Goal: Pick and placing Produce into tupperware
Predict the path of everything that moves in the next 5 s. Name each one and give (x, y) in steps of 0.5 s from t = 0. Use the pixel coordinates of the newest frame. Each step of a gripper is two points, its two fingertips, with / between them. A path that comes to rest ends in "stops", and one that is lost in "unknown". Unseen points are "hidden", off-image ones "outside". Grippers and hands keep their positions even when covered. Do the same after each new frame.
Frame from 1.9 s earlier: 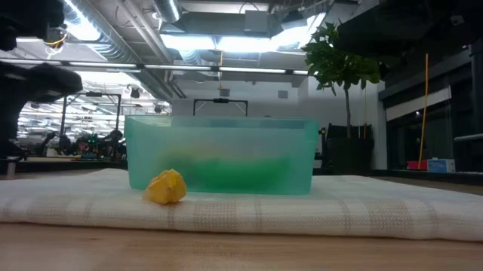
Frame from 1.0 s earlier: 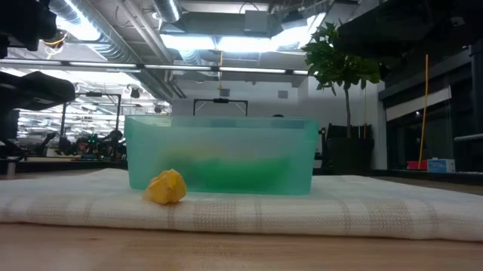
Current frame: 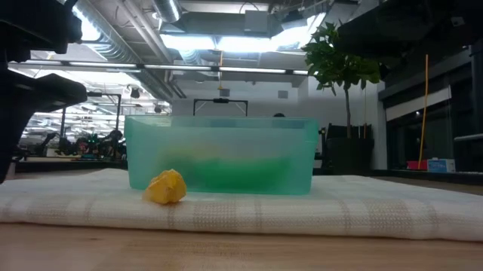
red cherry: hidden hidden hidden hidden (27, 41) (56, 10) (69, 2) (151, 92) (230, 183) stops
robot's left gripper: outside outside outside outside (22, 61)/outside (69, 4)/outside outside (109, 16)/(106, 13) (109, 17)/(92, 4) (118, 23)/outside (111, 23)/(76, 0)
robot's right gripper: (335, 26)/(331, 38) (335, 26)/(331, 38) (335, 26)/(331, 38) (335, 26)/(331, 37) (335, 26)/(332, 38) (337, 33)/(333, 44) (337, 33)/(333, 44) (337, 33)/(333, 44) (337, 33)/(333, 44) (336, 28)/(332, 39) outside/(338, 5)

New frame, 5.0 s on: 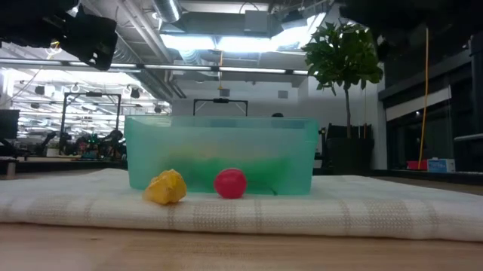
red cherry: (230, 183) (230, 183) (230, 183) (230, 183) (230, 183) (230, 183) (230, 183) (230, 183) (230, 183) (229, 183) (226, 169)
robot's left gripper: (111, 23)/(76, 0) (99, 30)/(62, 10) (100, 29)/(63, 10) (99, 33)/(62, 15) (95, 53)/(58, 40) (94, 57)/(57, 44) stops
robot's right gripper: outside/(338, 5) outside outside outside (218, 28)/(222, 32) (234, 95)/(238, 86) (243, 143)/(243, 126) (236, 170)/(239, 150) (225, 191)/(229, 169) (222, 201)/(226, 179) (223, 199)/(226, 183)

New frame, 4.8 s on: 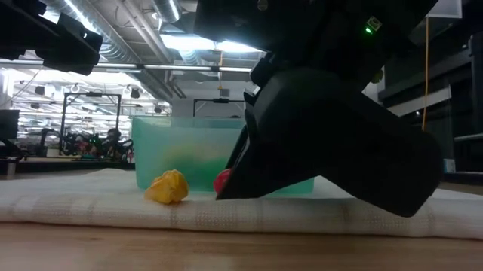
red cherry: (229, 183) (220, 142) (231, 105) (252, 69) (271, 35) (267, 31) (262, 27) (256, 42) (256, 81) (260, 106) (288, 162)
robot's right gripper: (223, 199)/(226, 183) (211, 178)/(215, 166) (204, 100)/(211, 97) (237, 59)/(242, 59) (256, 39)/(264, 40) (243, 18)/(253, 28) (252, 5)/(252, 18) (239, 23)/(242, 34) (237, 74)/(239, 83) (253, 98)/(255, 104) (255, 117)/(258, 124)

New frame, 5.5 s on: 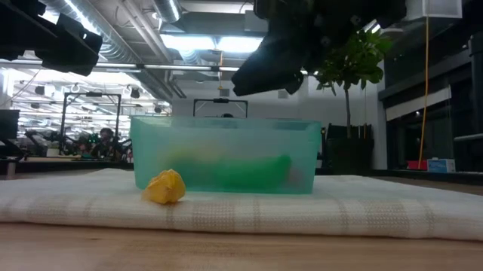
robot's left gripper: (93, 58)/(56, 45) (96, 58)/(60, 45) (102, 57)/(28, 40) (76, 32)/outside outside outside outside outside outside outside outside
robot's right gripper: (231, 79)/(233, 89) (231, 73)/(234, 81) (226, 66)/(229, 74) (222, 56)/(226, 66) (220, 26)/(222, 41) (211, 11)/(215, 27) (208, 6)/(213, 22) stops

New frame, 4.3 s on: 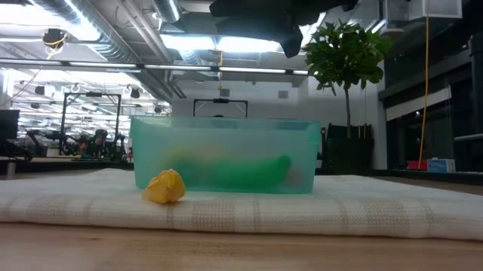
orange fruit: hidden hidden hidden hidden hidden hidden hidden hidden hidden (66, 2) (161, 20)
robot's left gripper: outside outside outside outside outside outside outside outside outside outside (179, 30)/(163, 8)
robot's right gripper: (208, 6)/(213, 23) (208, 6)/(213, 23) (208, 6)/(213, 23) (208, 6)/(213, 23) (208, 6)/(213, 22) outside/(216, 8) outside outside outside outside outside

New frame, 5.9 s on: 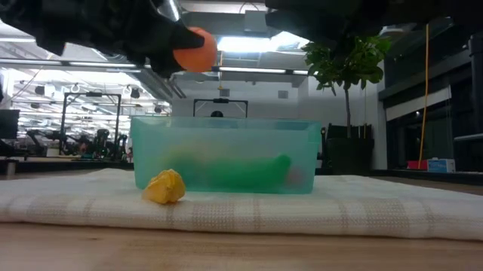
orange fruit: (195, 50) (194, 75) (196, 101) (201, 131) (205, 160) (201, 161) (197, 161) stops
robot's left gripper: (210, 56)/(201, 42) (211, 85)/(197, 74) (209, 101)/(190, 91) (201, 136)/(174, 129) (204, 140)/(174, 134) (181, 37)/(142, 13) outside (60, 5)/outside outside stops
robot's right gripper: outside/(262, 12) outside/(262, 12) outside/(262, 13) (262, 3)/(263, 19) (263, 7)/(264, 23) (263, 9)/(264, 26) outside outside (131, 51)/(166, 69) (142, 142)/(178, 150) (136, 164)/(173, 168)

